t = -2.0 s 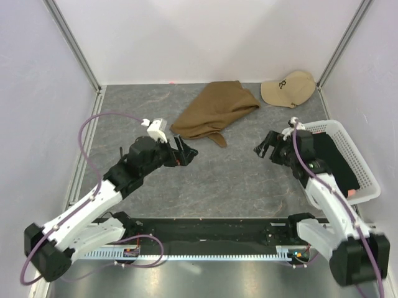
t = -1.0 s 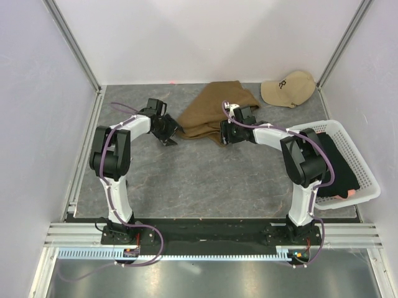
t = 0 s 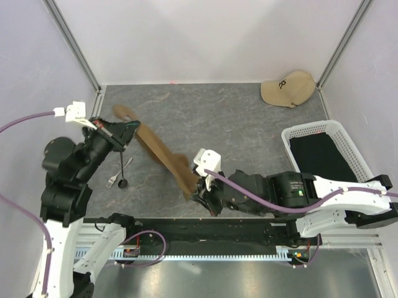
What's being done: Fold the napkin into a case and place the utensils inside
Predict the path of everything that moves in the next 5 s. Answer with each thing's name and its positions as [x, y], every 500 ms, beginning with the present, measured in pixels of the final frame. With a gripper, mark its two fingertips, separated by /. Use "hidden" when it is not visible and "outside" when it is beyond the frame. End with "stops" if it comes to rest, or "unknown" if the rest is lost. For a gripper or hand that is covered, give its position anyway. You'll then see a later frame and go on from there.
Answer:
brown cloth napkin: [163, 153] [175, 164] [208, 152] [210, 152] [210, 152] [210, 151] [205, 149] [204, 150] [204, 151] [206, 150] [207, 148]
robot's left gripper: [138, 118]/[138, 118] [187, 95]/[187, 95] [211, 96]/[216, 94] [177, 103]/[184, 100] [187, 151]/[193, 149] [183, 154]/[189, 151] [181, 163]/[186, 159] [177, 161]/[182, 157] [181, 157]/[186, 153] [184, 155]/[191, 151] [168, 155]/[178, 151]
robot's right gripper: [190, 195]/[190, 195] [240, 128]/[240, 128] [267, 128]/[267, 128] [260, 129]/[275, 128] [233, 170]/[248, 167] [234, 164]/[250, 162] [227, 148]/[241, 146] [240, 146]/[257, 143] [230, 144]/[243, 143] [238, 149]/[248, 149] [244, 152]/[264, 154]

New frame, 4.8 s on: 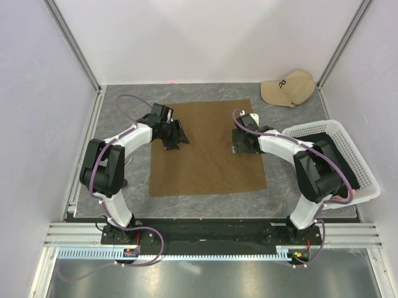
brown cloth napkin: [207, 148] [207, 148] [207, 148] [207, 148] [207, 148] [207, 148] [207, 148] [207, 148] [207, 148] [206, 139] [205, 143]
robot's left gripper: [180, 148]/[189, 143] [152, 178]/[163, 170] [144, 195]/[152, 187] [144, 200]/[151, 192] [145, 195]/[151, 188] [147, 198]/[153, 192] [151, 194]/[151, 194] [151, 193]/[151, 193] [151, 193]/[151, 193] [155, 175]/[155, 175] [136, 112]/[136, 112]
robot's right gripper: [239, 151]/[257, 151] [256, 167]/[272, 171] [260, 178]/[272, 182] [260, 181]/[272, 186] [258, 179]/[270, 182] [260, 181]/[268, 185] [261, 181]/[269, 186] [263, 185]/[268, 188] [265, 186]/[265, 186] [259, 165]/[259, 165] [287, 107]/[287, 107]

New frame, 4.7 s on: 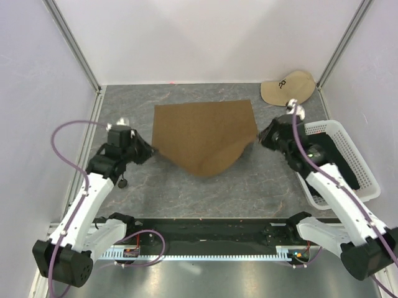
brown cloth napkin: [205, 134] [205, 149] [205, 163] [210, 159] [210, 149] [210, 154] [210, 159] [210, 161] [210, 163] stops
robot's left gripper: [157, 149]/[157, 149] [114, 116]/[114, 116] [138, 95]/[138, 95] [158, 109]/[158, 109] [156, 114]/[156, 114] [151, 140]/[151, 140] [152, 166]/[152, 166] [151, 170]/[151, 170] [151, 178]/[151, 178] [152, 181]/[152, 181] [150, 181]/[150, 181]
robot's right gripper: [259, 134]/[259, 134] [314, 112]/[314, 112] [278, 97]/[278, 97] [265, 110]/[265, 110] [261, 106]/[261, 106] [267, 130]/[267, 130] [265, 160]/[265, 160] [266, 163]/[266, 163] [267, 172]/[267, 172] [266, 174]/[266, 174] [268, 176]/[268, 176]

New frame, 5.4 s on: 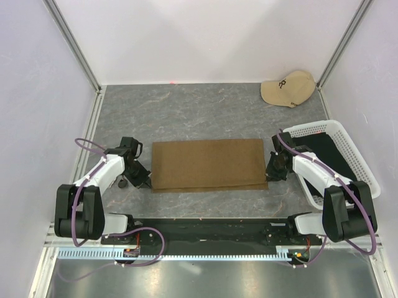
brown cloth napkin: [209, 166] [209, 165] [210, 165] [211, 169] [208, 163] [209, 157] [209, 158] stops
robot's left gripper: [151, 187]/[151, 187] [152, 188]/[152, 188] [152, 187]/[152, 187] [151, 189]/[151, 189] [153, 191]/[153, 191] [152, 178]/[152, 178] [154, 188]/[154, 188] [153, 176]/[153, 176] [159, 178]/[159, 178] [165, 142]/[165, 142] [161, 143]/[161, 143]
robot's right gripper: [267, 180]/[267, 180] [268, 178]/[268, 178] [269, 177]/[269, 177] [270, 185]/[270, 185] [268, 175]/[268, 175] [268, 171]/[268, 171] [268, 171]/[268, 171] [265, 154]/[276, 157] [263, 169]/[266, 170] [251, 135]/[260, 137] [253, 133]/[259, 134]

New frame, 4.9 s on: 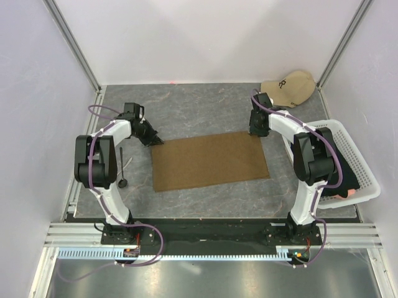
brown cloth napkin: [209, 161] [208, 160] [208, 160] [208, 159] [209, 157] [209, 157] [209, 157] [208, 157] [204, 157] stops
robot's left gripper: [162, 142]/[162, 142] [159, 140]/[159, 140] [180, 135]/[180, 135] [190, 138]/[190, 138] [178, 136]/[178, 136] [161, 137]/[161, 137] [185, 137]/[187, 136] [185, 162]/[185, 162] [178, 160]/[178, 160] stops
robot's right gripper: [253, 134]/[259, 135] [254, 133]/[261, 134] [234, 127]/[242, 127] [229, 132]/[235, 132] [233, 131]/[238, 131] [236, 125]/[244, 126] [256, 150]/[266, 151] [257, 153]/[268, 155] [256, 154]/[263, 155] [255, 154]/[259, 154] [255, 152]/[255, 152]

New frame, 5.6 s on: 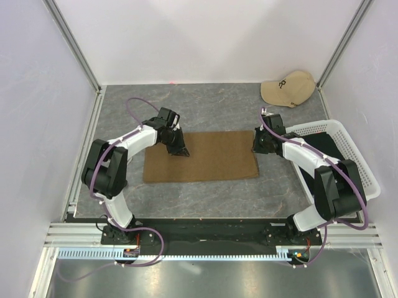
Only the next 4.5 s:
brown cloth napkin: [201, 156] [203, 157] [211, 157] [211, 159] [205, 162] [204, 162] [203, 162] [200, 163] stops
robot's left gripper: [189, 155]/[189, 155] [194, 155]/[194, 155] [211, 158]/[211, 158] [214, 157]/[214, 157] [200, 157]/[200, 157] [180, 155]/[180, 155] [180, 165]/[180, 165] [178, 167]/[178, 167] [170, 168]/[170, 168] [171, 168]/[171, 168]
robot's right gripper: [253, 150]/[253, 150] [255, 147]/[255, 147] [255, 143]/[255, 143] [242, 138]/[242, 138] [220, 141]/[220, 141] [203, 148]/[203, 148] [190, 155]/[190, 155] [182, 157]/[182, 157] [180, 158]/[180, 158] [178, 163]/[178, 163]

